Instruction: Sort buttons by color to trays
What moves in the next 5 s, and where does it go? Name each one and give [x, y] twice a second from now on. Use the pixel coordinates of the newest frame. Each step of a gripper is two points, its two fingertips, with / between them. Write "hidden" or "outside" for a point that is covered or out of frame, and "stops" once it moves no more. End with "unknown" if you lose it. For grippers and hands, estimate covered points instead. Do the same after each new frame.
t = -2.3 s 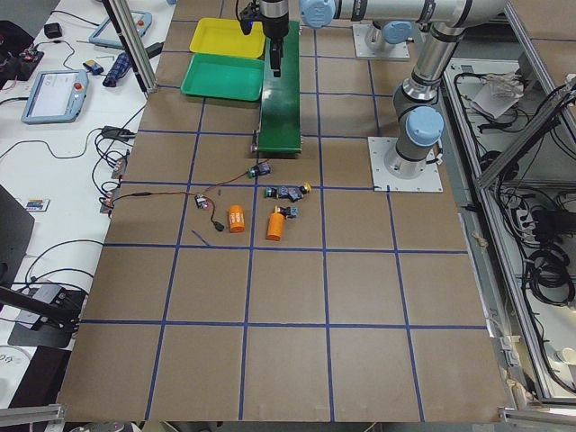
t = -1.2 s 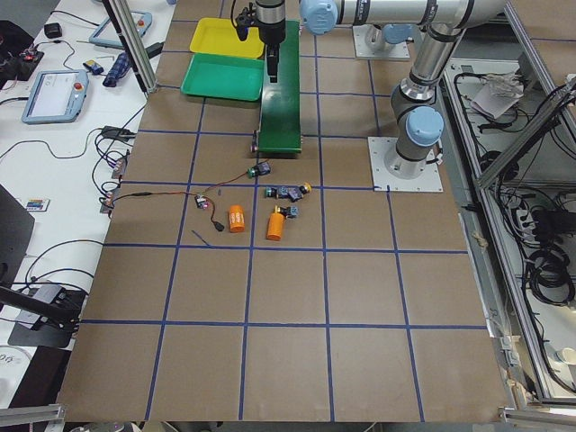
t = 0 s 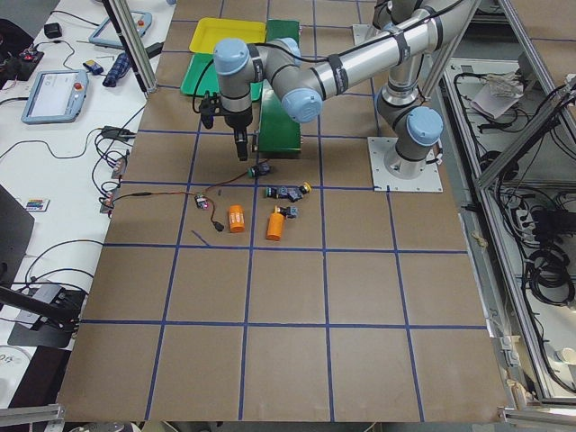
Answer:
orange cylinder with white print: [237, 219] [237, 219] [237, 219] [237, 219] [237, 219] [237, 219] [244, 195] [253, 164] [263, 134] [270, 128] [276, 129]
robot's left gripper: [244, 160]/[242, 138] [238, 199]/[236, 177] [232, 221]/[230, 199] [233, 226]/[230, 204] [234, 228]/[231, 207] [235, 230]/[232, 208] [238, 225]/[235, 205] [237, 174]/[239, 154] [255, 138]/[259, 120] [273, 139]/[275, 122] [274, 137]/[275, 118]

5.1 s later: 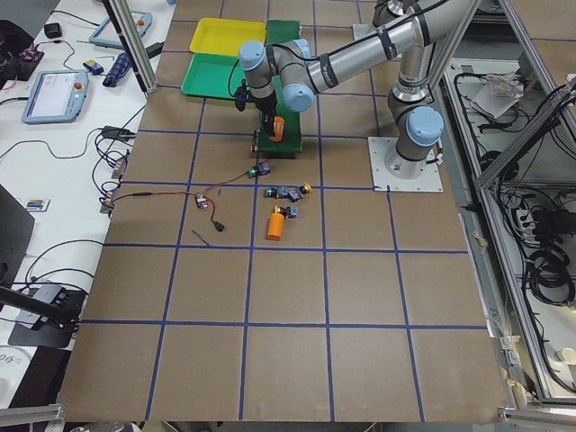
orange cylinder with white print: [277, 129] [277, 125] [277, 121] [277, 117] [277, 114] [278, 110] [278, 107] [278, 104] hidden hidden [278, 95]
plain orange cylinder: [275, 227] [275, 227] [275, 227] [275, 227] [275, 227] [275, 227] [275, 227] [275, 227] [270, 204] [264, 178] [263, 140]
robot's left gripper: [273, 136]/[275, 117] [266, 145]/[266, 125] [270, 193]/[271, 170] [268, 221]/[273, 199] [271, 230]/[275, 208] [273, 236]/[277, 213] [272, 235]/[276, 212] [271, 235]/[275, 213] [268, 231]/[272, 210] [260, 189]/[263, 168] [260, 146]/[260, 127]

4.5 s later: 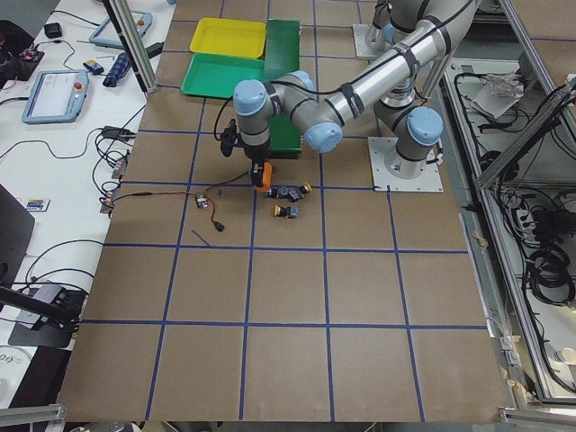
orange cylinder with white print: hidden [278, 95] [278, 92] [279, 88] [279, 85] [279, 82] [279, 79] hidden hidden hidden [279, 68]
plain orange cylinder: [264, 177] [263, 139] [270, 128] [276, 128] [279, 127] [279, 124] [280, 121] [280, 117] [280, 114] hidden hidden
robot's left gripper: [260, 186]/[263, 166] [260, 145]/[260, 126] [268, 136]/[268, 118] [277, 137]/[276, 118] [272, 133]/[270, 114] [277, 127]/[274, 107] [279, 126]/[276, 106] [285, 125]/[282, 105] [285, 116]/[282, 96] [286, 145]/[280, 123] [282, 189]/[277, 166]

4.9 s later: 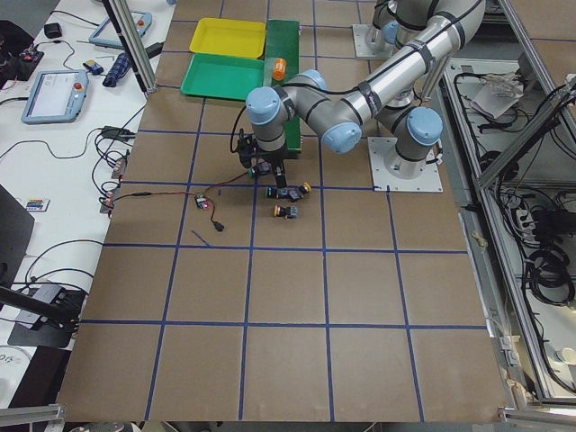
orange cylinder with white print: [279, 68] [280, 66] [280, 63] [280, 60] [280, 57] [280, 55] [280, 52] [280, 49] [280, 47] stops
yellow push button: [286, 212] [286, 212] [286, 212] [286, 212] [281, 199] [273, 181] [272, 164] [273, 146] [274, 130] stops
robot's left gripper: [283, 185]/[278, 162] [279, 206]/[278, 183] [279, 216]/[279, 195] [283, 225]/[282, 204] [284, 218]/[284, 210] [272, 194]/[273, 186] [262, 153]/[263, 146] [267, 130]/[268, 123] [272, 135]/[272, 128] [273, 140]/[273, 124] [258, 148]/[257, 128]

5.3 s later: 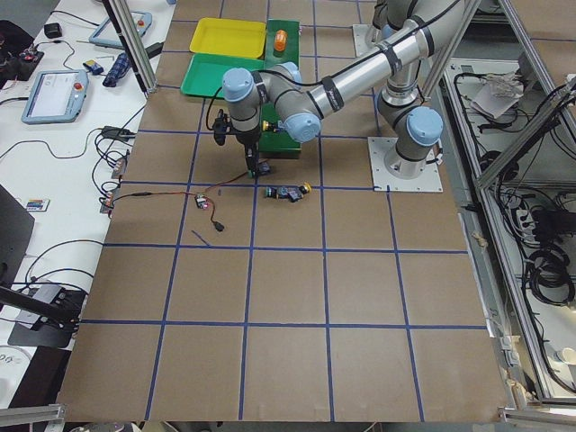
orange cylinder with white print: [280, 41] [280, 38] [281, 35] [281, 33] [281, 30] [281, 28] [281, 25] [281, 22] [281, 20] stops
plain orange cylinder: hidden hidden [281, 68] [281, 65] [281, 63] hidden hidden hidden hidden [282, 49] [282, 47]
yellow push button: [275, 126] hidden hidden hidden [275, 111] [275, 108] [275, 104] [275, 103] hidden hidden [275, 92]
green push button: [259, 170] [259, 170] [259, 170] [259, 170] [259, 168] [259, 155] [258, 142] [263, 131] [272, 128] stops
robot's left gripper: [255, 170]/[254, 149] [259, 177]/[253, 157] [261, 178]/[253, 158] [265, 179]/[256, 160] [266, 181]/[259, 165] [263, 179]/[260, 171] [259, 162]/[257, 153] [264, 133]/[265, 124] [276, 134]/[277, 125] [273, 137]/[275, 128] [265, 137]/[269, 119]

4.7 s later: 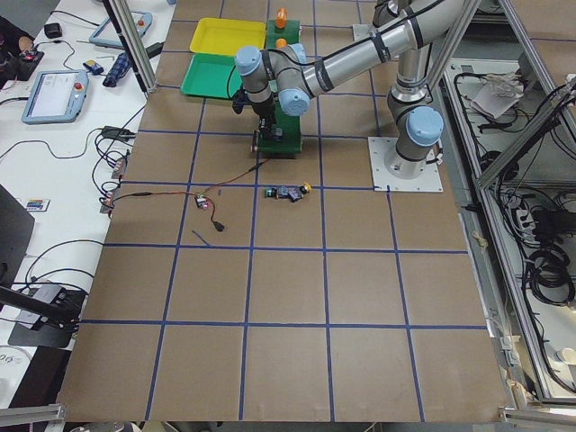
green push button: [272, 133] [273, 130] [273, 126] hidden hidden hidden hidden [274, 112] hidden hidden hidden
green push button: [276, 193] [276, 193] [276, 193] [276, 193] [275, 185] [271, 167] [267, 149] [267, 138] [273, 137] stops
robot's left gripper: [271, 138]/[274, 124] [262, 143]/[265, 124] [262, 176]/[266, 156] [268, 196]/[274, 176] [272, 199]/[277, 182] [274, 192]/[275, 185] [264, 163]/[265, 156] [264, 136]/[265, 129] [272, 139]/[274, 132] [273, 140]/[274, 133] [270, 142]/[273, 125]
robot's right gripper: [282, 0]/outside [283, 1]/outside [280, 5]/outside [274, 11]/outside [273, 29]/[274, 16] [273, 50]/[274, 38] [271, 67]/[271, 54] [273, 72]/[273, 59] [278, 77]/[277, 65] [279, 76]/[278, 69] [273, 67]/[272, 60]

